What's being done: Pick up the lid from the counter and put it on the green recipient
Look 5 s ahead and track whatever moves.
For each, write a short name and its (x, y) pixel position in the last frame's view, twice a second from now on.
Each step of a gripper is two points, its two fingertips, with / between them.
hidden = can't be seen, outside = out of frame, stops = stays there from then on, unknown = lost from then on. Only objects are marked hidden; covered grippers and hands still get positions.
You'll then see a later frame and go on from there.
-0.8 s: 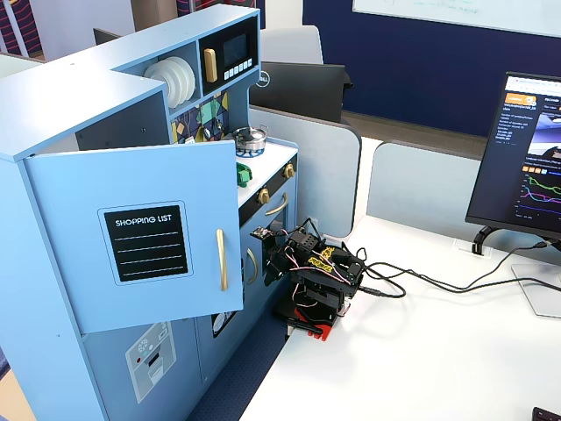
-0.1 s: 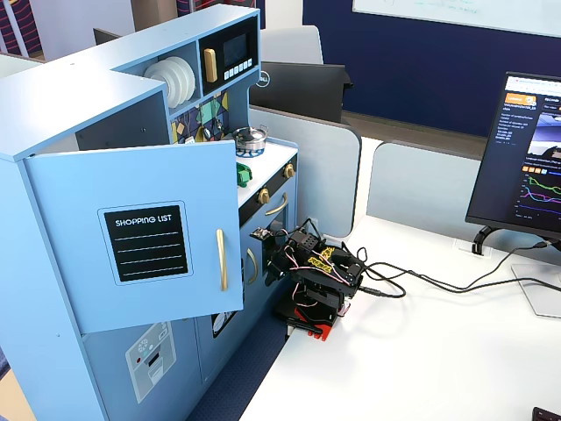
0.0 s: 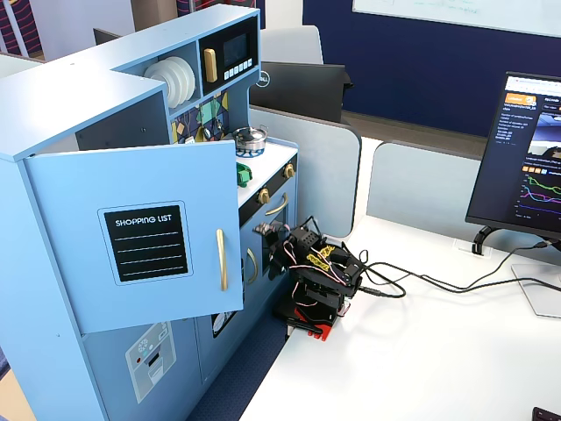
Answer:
green lid: (231, 173) (231, 173) (231, 173) (231, 173) (231, 173) (231, 173) (231, 173) (225, 148) (203, 151) hidden hidden
black robot gripper: (270, 280)/(273, 277) (252, 193)/(256, 190) (242, 184)/(245, 181) (235, 182)/(245, 177) (232, 184)/(250, 175) (231, 182)/(248, 172) (233, 180)/(243, 174) (230, 155)/(238, 150) (213, 157)/(220, 152) (204, 165)/(210, 160) (201, 169)/(207, 163)

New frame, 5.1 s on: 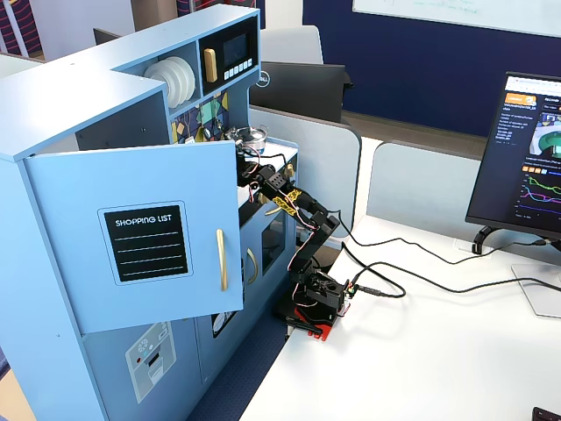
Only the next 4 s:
black robot gripper: (201, 169)/(207, 164) (201, 169)/(209, 162) (201, 170)/(212, 160) (207, 176)/(218, 166) (225, 203)/(232, 196) (247, 249)/(252, 244) (265, 286)/(268, 283) stops

